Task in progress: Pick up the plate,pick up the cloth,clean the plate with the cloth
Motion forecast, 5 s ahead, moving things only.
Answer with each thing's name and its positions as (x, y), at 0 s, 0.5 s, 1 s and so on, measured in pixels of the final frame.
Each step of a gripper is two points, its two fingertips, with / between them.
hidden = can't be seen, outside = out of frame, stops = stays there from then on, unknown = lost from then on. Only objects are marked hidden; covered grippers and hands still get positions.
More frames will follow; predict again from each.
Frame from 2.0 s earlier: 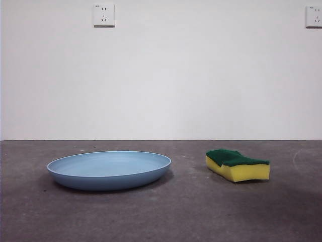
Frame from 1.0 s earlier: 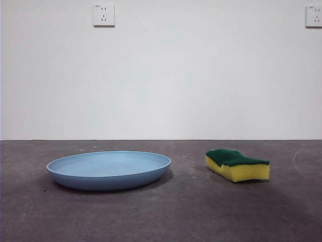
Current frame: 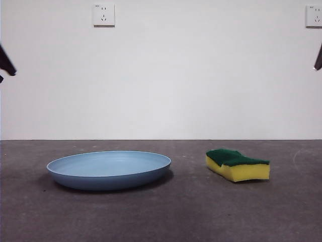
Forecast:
blue plate: (109, 170) (109, 170) (109, 170) (112, 167) (103, 128) (97, 114) (96, 113) (114, 115) (136, 123) (147, 122) (151, 124)
yellow and green sponge: (237, 166) (237, 166) (237, 166) (237, 166) (237, 166) (237, 166) (238, 165) (215, 117) (175, 89) (152, 118) (187, 122)
left gripper: (2, 80)/(14, 74) (18, 115)/(51, 102) (43, 160)/(72, 155) (62, 156)/(72, 157) (59, 113)/(64, 114) (53, 96)/(58, 98) (53, 95)/(58, 97) (70, 98)/(75, 99) (91, 105)/(96, 106) (100, 105)/(105, 105) (103, 105)/(108, 105)
right gripper: (315, 69)/(321, 81) (300, 63)/(321, 76) (298, 62)/(321, 75) (286, 58)/(321, 70) (237, 81)/(276, 90) (217, 142)/(252, 143) (231, 161)/(243, 158) (214, 111)/(221, 110) (176, 82)/(183, 82) (153, 111)/(160, 111) (183, 121)/(190, 118)

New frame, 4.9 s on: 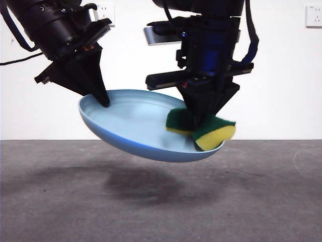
blue plate: (150, 126) (154, 116) (159, 112) (152, 112) (133, 127) (109, 157) (105, 170) stops
yellow and green sponge: (200, 128) (137, 100) (162, 127) (143, 108) (145, 94) (182, 66) (216, 37) (228, 73) (227, 151) (235, 168) (237, 166)
left gripper: (103, 105)/(108, 106) (106, 101)/(111, 102) (107, 98)/(112, 97) (102, 100)/(107, 100) (87, 111)/(92, 112) (68, 141)/(73, 142) (57, 156)/(76, 156) (51, 109)/(87, 104) (25, 55)/(65, 44) (0, 24)/(39, 15) (0, 27)/(36, 18)
right gripper: (196, 127)/(203, 124) (133, 98)/(140, 97) (159, 128)/(167, 124) (139, 109)/(146, 106) (140, 93)/(147, 91) (177, 63)/(184, 62) (211, 34)/(219, 32) (224, 71)/(231, 68) (222, 149)/(230, 146) (218, 172)/(245, 162) (206, 157)/(250, 153)

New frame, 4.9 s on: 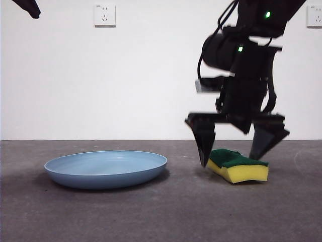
left gripper: (0, 26)/(37, 17) (0, 35)/(29, 26) (0, 49)/(20, 40) (0, 72)/(7, 65) (0, 68)/(2, 62) outside outside outside outside outside outside
right gripper: (204, 166)/(251, 162) (219, 86)/(242, 86) (236, 33)/(239, 36) (252, 74)/(255, 78) (252, 74)/(255, 78) (252, 74)/(255, 78) (252, 74)/(255, 78) (275, 53)/(278, 57) (304, 27)/(306, 31) outside outside

